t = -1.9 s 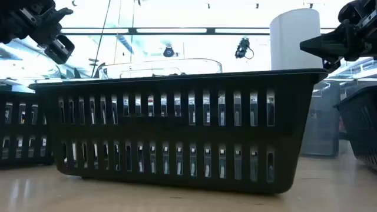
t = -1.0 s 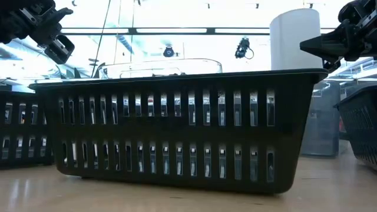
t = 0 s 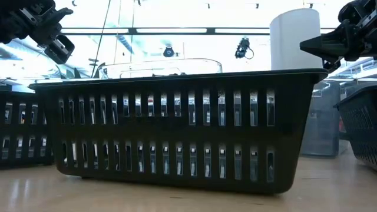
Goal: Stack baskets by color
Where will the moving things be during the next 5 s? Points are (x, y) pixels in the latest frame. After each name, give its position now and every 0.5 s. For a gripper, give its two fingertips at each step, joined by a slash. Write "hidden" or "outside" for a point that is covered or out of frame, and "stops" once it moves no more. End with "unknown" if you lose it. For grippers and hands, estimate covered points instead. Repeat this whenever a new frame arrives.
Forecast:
robot's right gripper: (300, 48)/(300, 48) (300, 48)/(300, 48) (300, 48)/(300, 48) (300, 47)/(300, 48) (298, 24)/(298, 25) (286, 38)/(286, 38) (291, 58)/(291, 58) (320, 76)/(318, 78) (311, 98)/(311, 100) (330, 68)/(328, 76) outside

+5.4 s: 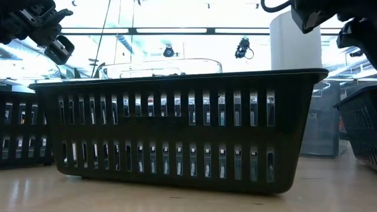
translucent gray bin: (362, 114) (362, 114) (362, 114) (362, 114) (366, 85) (345, 42) (293, 37) (295, 63) (313, 79) (316, 95) (315, 105)
translucent gray bin: (292, 119) (292, 119) (292, 119) (292, 119) (292, 119) (290, 119) (290, 119) (307, 118) (314, 118) stops
robot's right gripper: outside outside outside outside outside outside outside (266, 55)/(266, 55) (290, 68)/(290, 68) (296, 62)/(292, 66) (249, 57)/(250, 58)

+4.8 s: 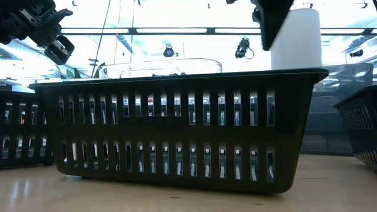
translucent gray bin: hidden hidden hidden hidden hidden hidden (262, 80) (285, 40) (324, 33) (320, 33) (314, 31)
robot's right gripper: (263, 52)/(262, 55) (249, 84)/(250, 83) (250, 101)/(252, 101) (245, 106)/(247, 106) (251, 121)/(253, 120) (256, 116)/(256, 116) (237, 64)/(237, 64) outside outside outside outside

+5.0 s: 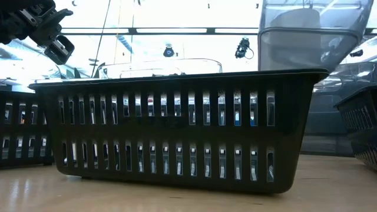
translucent gray bin: (315, 105) (315, 105) (315, 105) (316, 105) (316, 105) (317, 105) (314, 107) (309, 110) stops
translucent gray bin: (314, 31) (317, 40) (318, 57) (317, 68) (317, 77) (316, 87) (314, 93) (308, 101) stops
robot's right gripper: outside (276, 25)/(276, 25) (271, 44)/(271, 44) (269, 47)/(269, 48) (269, 46)/(267, 53) (287, 66)/(282, 71) (303, 96)/(297, 94) (320, 79)/(312, 79) outside/(290, 21) outside/(262, 0) (283, 18)/(240, 38)

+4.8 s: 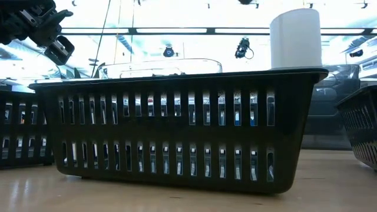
black slotted basket: (178, 130) (178, 130) (178, 130) (178, 129) (179, 127) (179, 125) hidden hidden (235, 2) (339, 13) (370, 47)
robot's right gripper: outside/(244, 15) (305, 73)/(257, 76) (316, 119)/(263, 108) (290, 134)/(240, 119) (287, 158)/(265, 151) (269, 149)/(265, 147) (223, 17)/(222, 17) outside outside outside outside

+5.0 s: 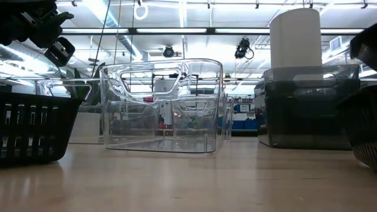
black slotted basket: (370, 47) (364, 112) (319, 106) (310, 103) (309, 110) (307, 117) (306, 122) stops
black slotted basket: (364, 126) (361, 132) (318, 133) (307, 132) stops
robot's left gripper: (67, 12)/outside (67, 12)/outside (67, 12)/outside (67, 12)/outside (67, 12)/outside (67, 12)/outside (67, 12)/outside (67, 12)/outside (67, 12)/outside (67, 12)/outside (86, 15)/(79, 3)
robot's right gripper: outside outside outside outside outside outside/(368, 91) (312, 11)/(290, 20) outside outside outside outside

